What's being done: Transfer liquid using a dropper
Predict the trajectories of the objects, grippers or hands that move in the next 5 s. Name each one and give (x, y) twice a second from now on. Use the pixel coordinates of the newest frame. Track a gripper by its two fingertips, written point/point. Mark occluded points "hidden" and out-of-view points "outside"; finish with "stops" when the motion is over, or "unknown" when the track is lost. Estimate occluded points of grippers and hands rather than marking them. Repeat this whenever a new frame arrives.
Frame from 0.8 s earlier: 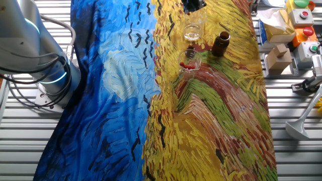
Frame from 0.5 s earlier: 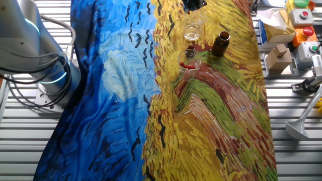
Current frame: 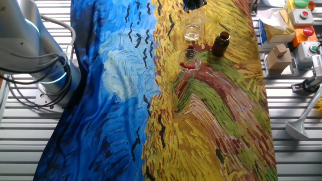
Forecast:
gripper: (185, 11)/(186, 12) (185, 11)/(186, 12) (185, 11)/(186, 12) (186, 11)/(186, 11) (185, 9)/(186, 9) (185, 9)/(186, 9) (187, 12)/(187, 12) (187, 15)/(187, 15) (187, 16)/(187, 16) stops

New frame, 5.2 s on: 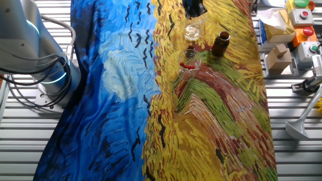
gripper: (188, 18)/(188, 19) (187, 18)/(188, 19) (186, 14)/(189, 18) (185, 16)/(188, 20) (186, 20)/(186, 20) (187, 22)/(187, 22) (194, 37)/(194, 37) (195, 41)/(195, 41) (199, 53)/(199, 53) (206, 70)/(206, 70) (206, 72)/(206, 72)

